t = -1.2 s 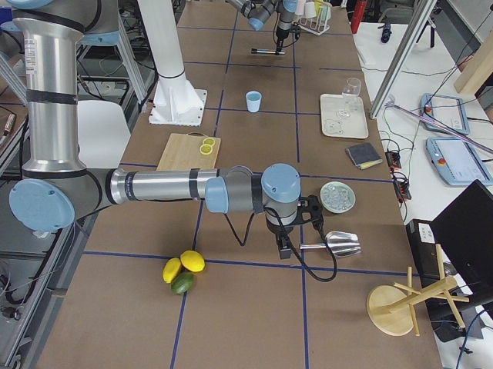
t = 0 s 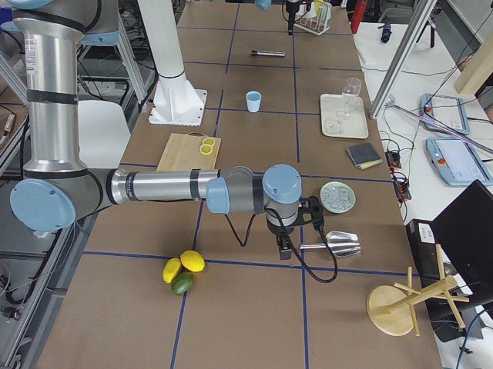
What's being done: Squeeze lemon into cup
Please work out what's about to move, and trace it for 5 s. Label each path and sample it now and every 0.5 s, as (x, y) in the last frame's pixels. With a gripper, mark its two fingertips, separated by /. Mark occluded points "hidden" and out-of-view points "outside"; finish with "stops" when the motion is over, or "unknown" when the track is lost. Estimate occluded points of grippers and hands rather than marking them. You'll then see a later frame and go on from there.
robot's left gripper: (291, 28)/(289, 36) (299, 1)/(296, 10) outside/(292, 5) outside/(288, 5) outside outside outside outside outside stops
robot's right gripper: (279, 226)/(283, 253) (278, 225)/(283, 253) (279, 225)/(284, 252) (278, 225)/(283, 252) (275, 230)/(278, 257) (272, 237)/(274, 265) (275, 235)/(273, 262) stops

